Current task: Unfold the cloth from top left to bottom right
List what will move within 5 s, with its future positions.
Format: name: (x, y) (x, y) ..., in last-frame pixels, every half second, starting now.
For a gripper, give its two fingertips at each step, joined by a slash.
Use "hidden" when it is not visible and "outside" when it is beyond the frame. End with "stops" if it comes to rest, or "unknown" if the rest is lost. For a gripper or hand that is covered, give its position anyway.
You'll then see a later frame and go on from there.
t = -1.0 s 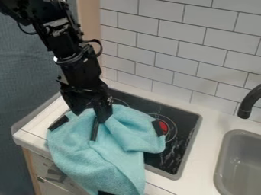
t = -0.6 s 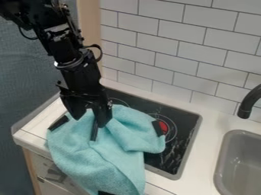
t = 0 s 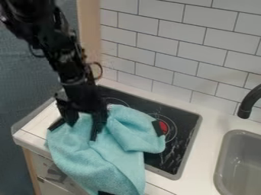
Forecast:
turquoise cloth with black tabs: (104, 149) (104, 149) (106, 148) (108, 148) (109, 148) (111, 147) (119, 149) (132, 154) (142, 158) stops
black robot gripper: (71, 127)/(98, 133) (78, 134)/(105, 143) (87, 134)/(107, 140) (93, 133)/(107, 137) (99, 133)/(106, 135) (107, 127)/(112, 128) (143, 132)/(148, 132) (175, 149)/(181, 150) (195, 167)/(201, 168) (191, 168)/(212, 175) (185, 159)/(219, 171)

